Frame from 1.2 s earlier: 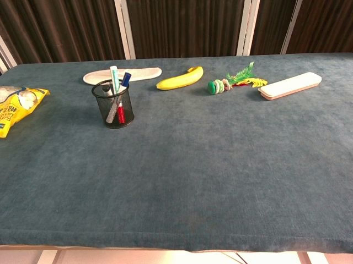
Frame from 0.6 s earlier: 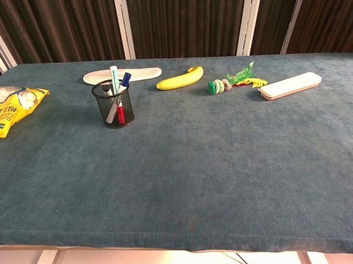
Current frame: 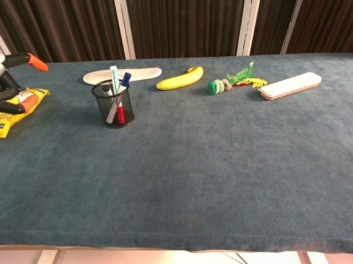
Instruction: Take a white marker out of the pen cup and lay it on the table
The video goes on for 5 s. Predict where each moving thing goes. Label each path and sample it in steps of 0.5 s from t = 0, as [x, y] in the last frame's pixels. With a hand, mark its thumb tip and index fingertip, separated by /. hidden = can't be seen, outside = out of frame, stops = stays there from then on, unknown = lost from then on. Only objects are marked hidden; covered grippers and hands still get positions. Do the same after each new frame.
white marker with black cap: [113, 102] [113, 102] [113, 102] [113, 102] [112, 102] [112, 99] [102, 82] [70, 68] [78, 98] [108, 129] [107, 139]
silver robot hand with orange fingertips: [36, 97]/[47, 69] [82, 99]/[90, 78] [101, 96]/[106, 81] [106, 95]/[110, 84] [106, 95]/[109, 85] [106, 91]/[108, 83] [93, 75]/[95, 65] [53, 61]/[57, 50] [57, 92]/[63, 80] [91, 123]/[95, 114] [86, 141]/[87, 132]

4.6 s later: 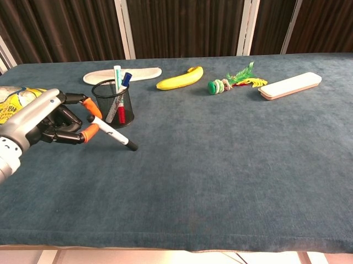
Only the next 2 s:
white marker with black cap: [113, 133] [105, 141] [88, 151] [87, 154] [87, 157]
silver robot hand with orange fingertips: [97, 127]/[100, 118] [83, 145]/[84, 136] [58, 157]/[73, 134] [26, 138]/[42, 109] [0, 122]/[17, 90]

